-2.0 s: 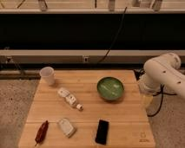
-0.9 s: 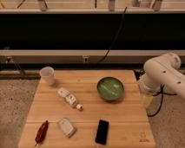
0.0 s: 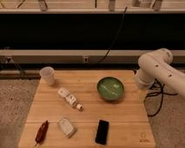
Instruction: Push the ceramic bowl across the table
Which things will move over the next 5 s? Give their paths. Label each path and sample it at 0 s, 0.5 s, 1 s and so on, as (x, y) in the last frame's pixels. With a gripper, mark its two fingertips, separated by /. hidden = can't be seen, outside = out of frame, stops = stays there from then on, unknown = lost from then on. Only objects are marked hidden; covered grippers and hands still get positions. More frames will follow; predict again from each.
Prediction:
robot's right gripper: (138, 102)/(133, 82) (135, 99)/(130, 80) (131, 97)/(127, 79) (129, 97)/(125, 79) (129, 96)/(125, 79) (128, 96)/(126, 79) (128, 97)/(126, 80) (128, 96)/(127, 80) (127, 96)/(127, 81) stops

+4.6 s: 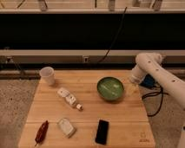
robot's right gripper: (127, 96)/(127, 81) (127, 95)/(127, 81) (126, 95)/(127, 81) (126, 95)/(126, 81) (124, 95)/(125, 81) (123, 95)/(123, 82) (122, 95)/(122, 82) (122, 96)/(122, 83) (122, 96)/(121, 83) stops

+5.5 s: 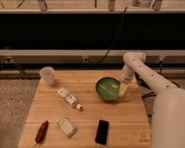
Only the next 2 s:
green ceramic bowl: (109, 89) (107, 90) (104, 93) (101, 96) (99, 98)
robot's right gripper: (120, 96)/(119, 83) (117, 97)/(116, 84) (112, 97)/(111, 84) (108, 98)/(107, 87) (105, 97)/(104, 90)

